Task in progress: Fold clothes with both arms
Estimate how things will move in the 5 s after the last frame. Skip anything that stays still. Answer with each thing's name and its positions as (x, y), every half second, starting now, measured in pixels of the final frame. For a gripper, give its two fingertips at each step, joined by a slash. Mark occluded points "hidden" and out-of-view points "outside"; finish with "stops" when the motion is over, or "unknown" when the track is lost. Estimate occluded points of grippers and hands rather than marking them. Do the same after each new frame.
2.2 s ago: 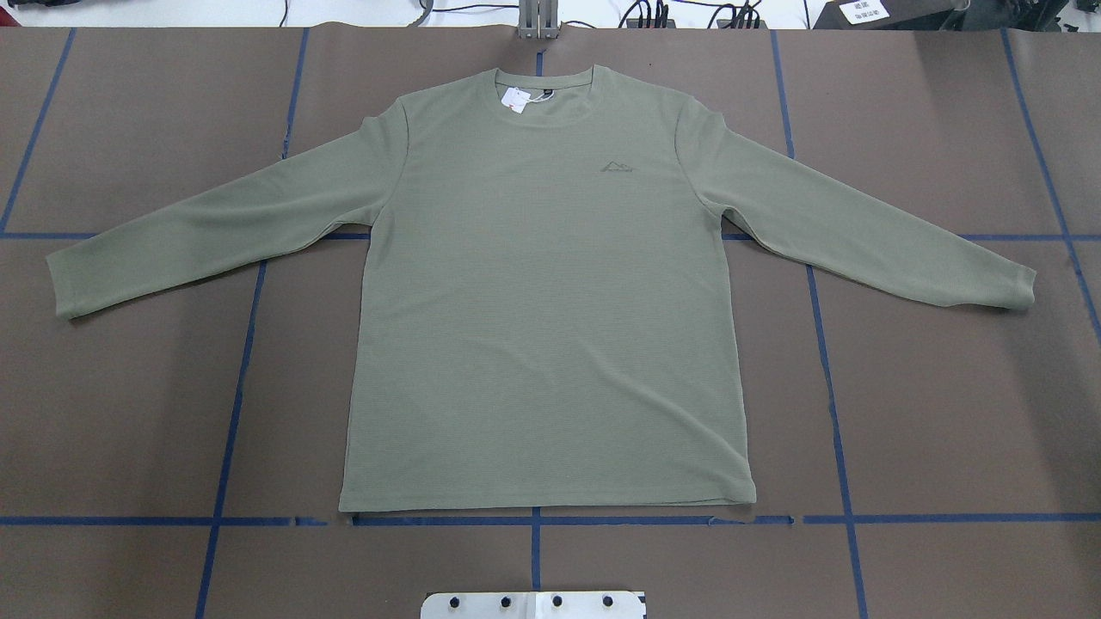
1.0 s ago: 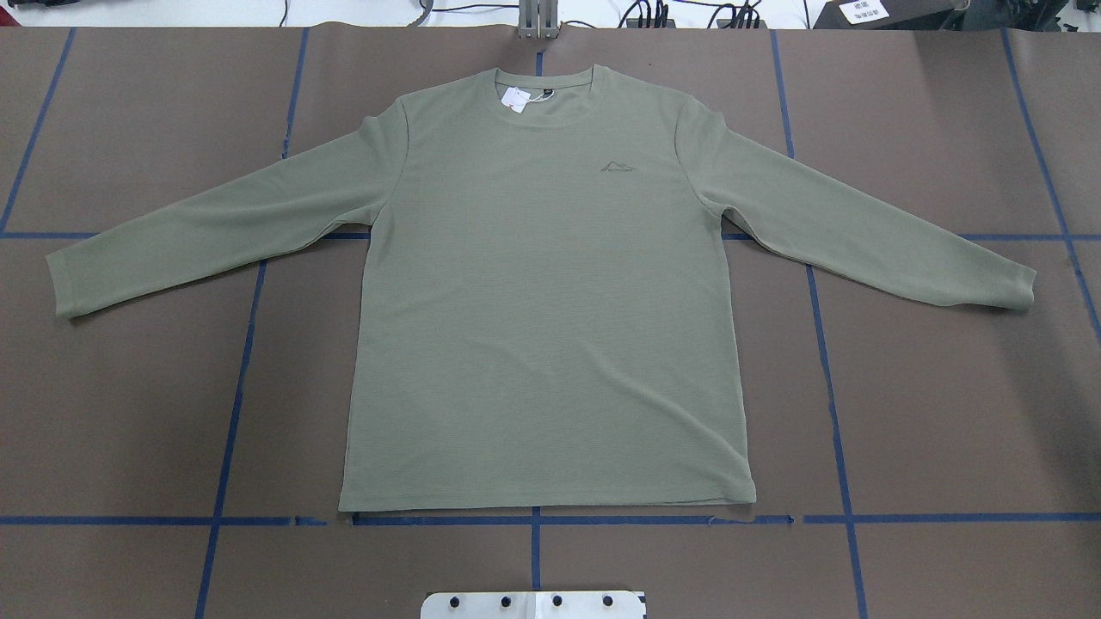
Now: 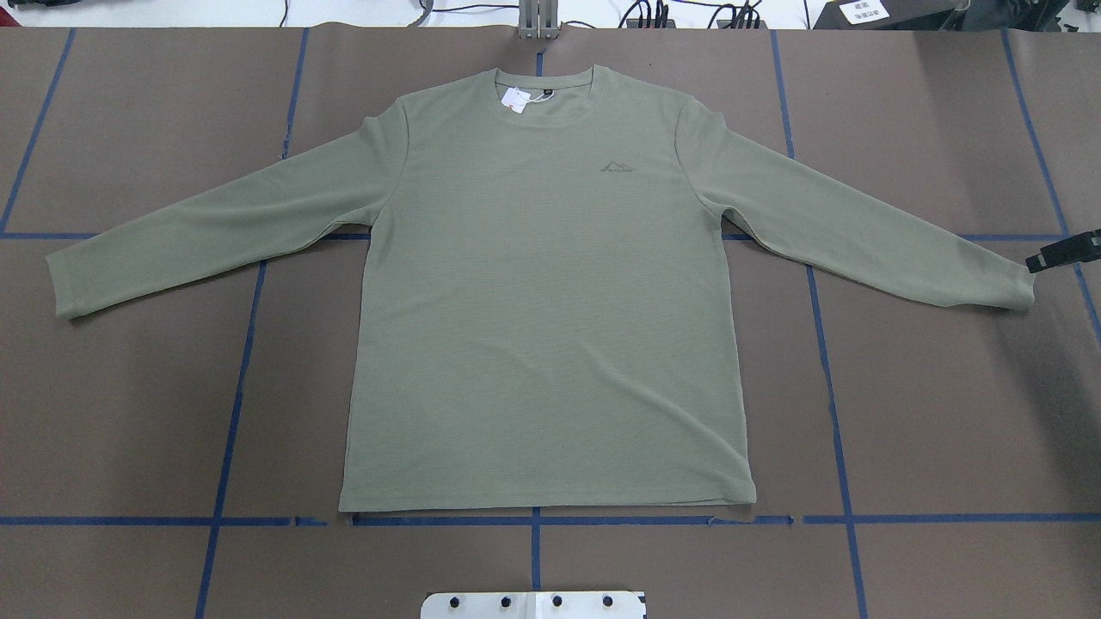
green long-sleeve shirt: (544, 289) (544, 289) (544, 289) (544, 289) (541, 289) (536, 288) (529, 287) (518, 287) (509, 291) stops
robot's right gripper: (1005, 274)/(1057, 265) (990, 292)/(1043, 284) (996, 304)/(1048, 297) (1000, 303)/(1034, 299) (1015, 288)/(1017, 288) (981, 245)/(983, 245) (862, 165)/(864, 165) (671, 115)/(674, 115) (455, 143)/(458, 143) (402, 193)/(405, 193) (374, 200)/(381, 199)

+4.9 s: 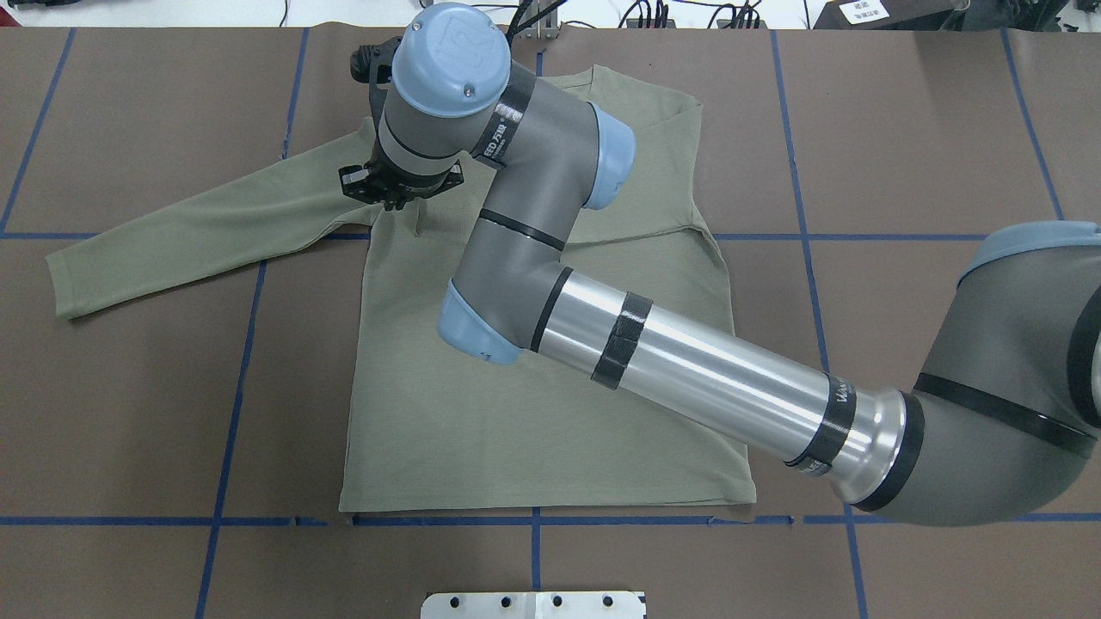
robot's left gripper: outside outside outside outside outside/(29, 240) (6, 269)/(69, 263) (21, 268)/(83, 262) (23, 276)/(85, 270) (31, 283)/(92, 276) stops
robot's right gripper: (390, 202)/(394, 201) (320, 207)/(369, 200) (352, 193)/(423, 186) (499, 139)/(569, 140) (709, 146)/(780, 142) (855, 160)/(927, 149) (892, 165)/(964, 154) (893, 163)/(966, 153) stops

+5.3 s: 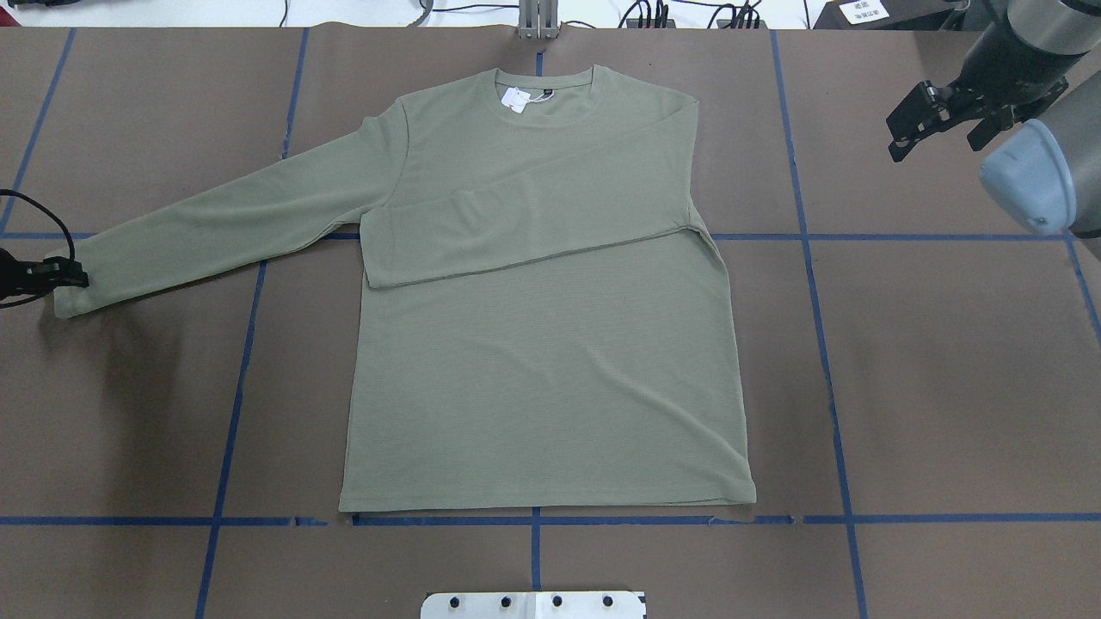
green long-sleeve shirt: (502, 294) (503, 294) (505, 294) (514, 294) (523, 294) (542, 296) stops
robot's left gripper: (43, 287)/(86, 280) (66, 282)/(81, 280) (87, 270)/(89, 270) (163, 217)/(166, 217) (304, 147)/(307, 146) (531, 129)/(534, 128) (639, 193)/(642, 192) (669, 224)/(672, 222) (709, 269)/(757, 246) (657, 244)/(723, 215) (523, 233)/(589, 217)
robot's right gripper: (895, 156)/(968, 145) (898, 155)/(971, 145) (909, 161)/(982, 151) (932, 166)/(1006, 157) (964, 191)/(1035, 182) (979, 206)/(1049, 198) (982, 210)/(1051, 203) (980, 210)/(1050, 203) (973, 207)/(1042, 201) (961, 202)/(1029, 196) (882, 218)/(947, 221)

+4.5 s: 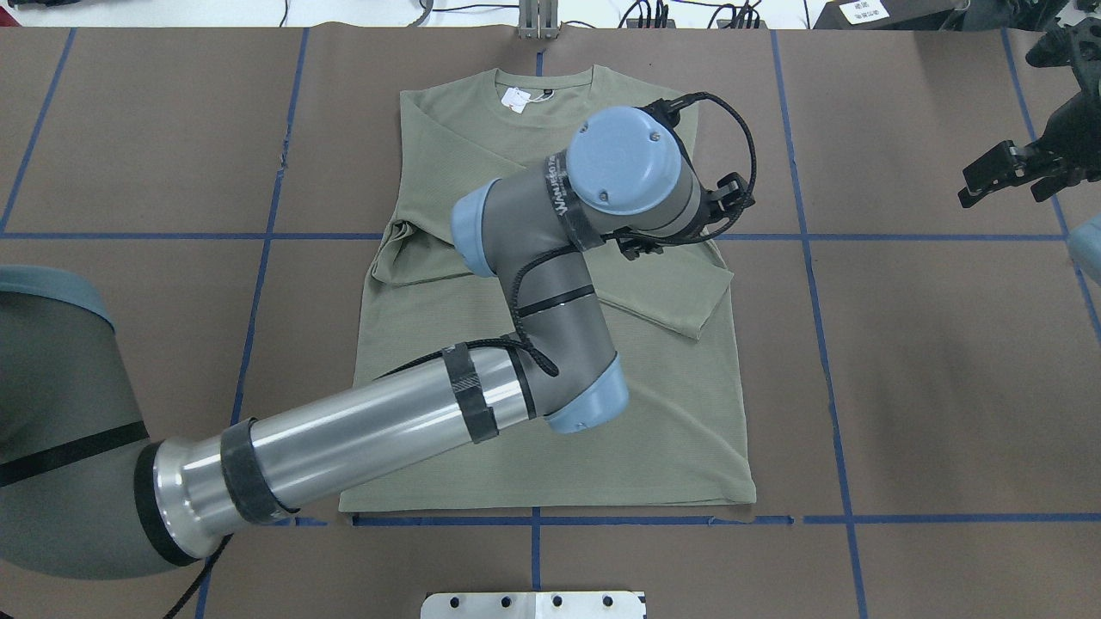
robot's left gripper: (659, 244)/(725, 215) (527, 233)/(593, 217) (366, 259)/(434, 259) (271, 291)/(341, 297) (266, 292)/(337, 299) (269, 290)/(340, 297) (269, 289)/(340, 296) (270, 288)/(341, 296) (269, 290)/(341, 298) (292, 345)/(362, 346) (329, 462)/(397, 454)
robot's right gripper: (962, 202)/(1030, 196) (884, 217)/(949, 219) (806, 279)/(872, 286) (727, 394)/(794, 401) (708, 462)/(775, 465) (711, 475)/(775, 477) (716, 484)/(763, 486) (723, 489)/(754, 490) (734, 491)/(737, 491) (721, 485)/(724, 486) (721, 467)/(724, 467)

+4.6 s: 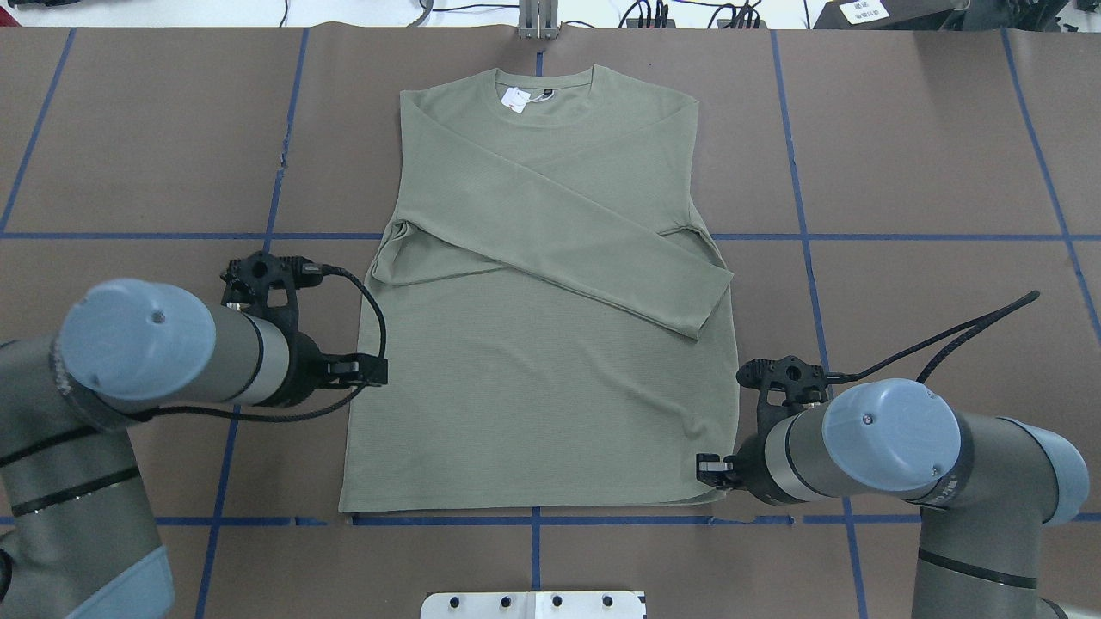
green long-sleeve shirt: (547, 297) (546, 297) (546, 296) (545, 296) (545, 296) (545, 296) (545, 296) (542, 299) (537, 352) (535, 382) (542, 317)
robot's left gripper: (306, 376)/(376, 375) (328, 481)/(397, 472) (325, 493)/(388, 485) (329, 492)/(382, 485) (335, 493)/(375, 487) (342, 494)/(367, 490) (361, 492)/(363, 492) (343, 496)/(345, 496) (302, 556)/(306, 555) (288, 593)/(291, 593) (295, 422)/(299, 422)
robot's right gripper: (720, 481)/(722, 481) (721, 464)/(724, 464) (720, 457)/(723, 457) (722, 450)/(725, 450) (724, 447)/(726, 447) (724, 445)/(727, 445) (726, 443)/(729, 444) (739, 454)/(741, 455) (776, 521)/(779, 521) (791, 529)/(794, 530) (760, 378)/(762, 379)

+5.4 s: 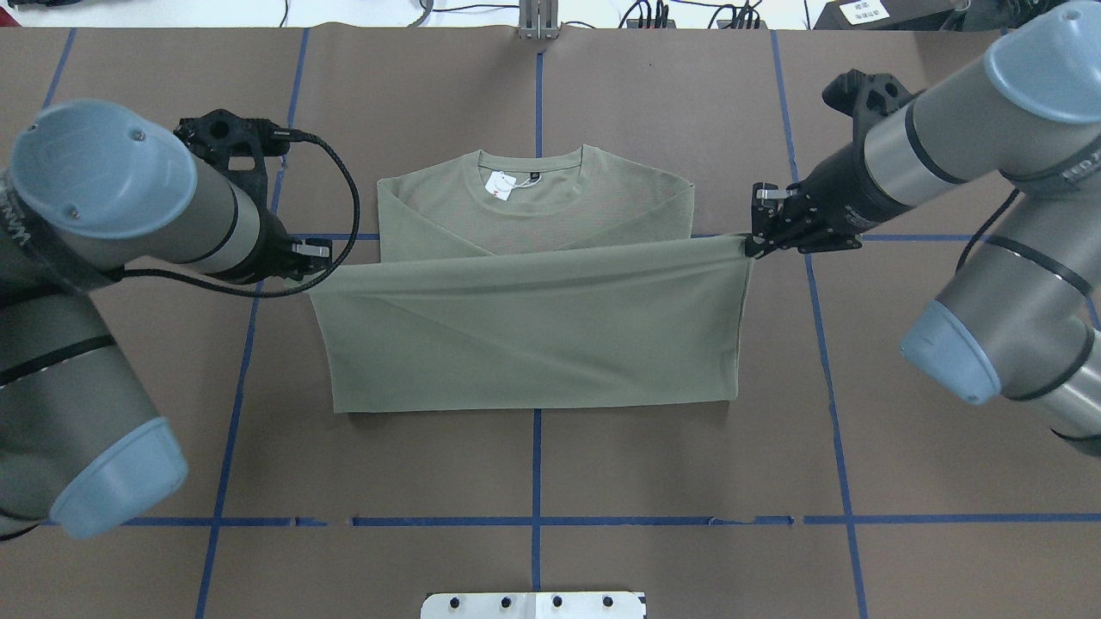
green long-sleeve shirt: (535, 289) (524, 265) (521, 257) (526, 256) (530, 258) (530, 258) (530, 258) (530, 258) (530, 258) (534, 261) (549, 270)
robot's left gripper: (293, 274)/(296, 274) (305, 173)/(307, 173) (323, 159)/(325, 159) (348, 163)/(351, 162) (364, 175)/(366, 174) (348, 168)/(382, 163) (326, 155)/(387, 146) (329, 151)/(391, 141) stops
robot's right gripper: (749, 255)/(751, 256) (713, 167)/(715, 168) (701, 154)/(703, 154) (705, 149)/(707, 150) (698, 146)/(701, 147) (684, 138)/(727, 154) (668, 197)/(726, 215) (689, 290)/(748, 307) (685, 319)/(742, 334) (695, 330)/(718, 335) (727, 347)/(729, 348)

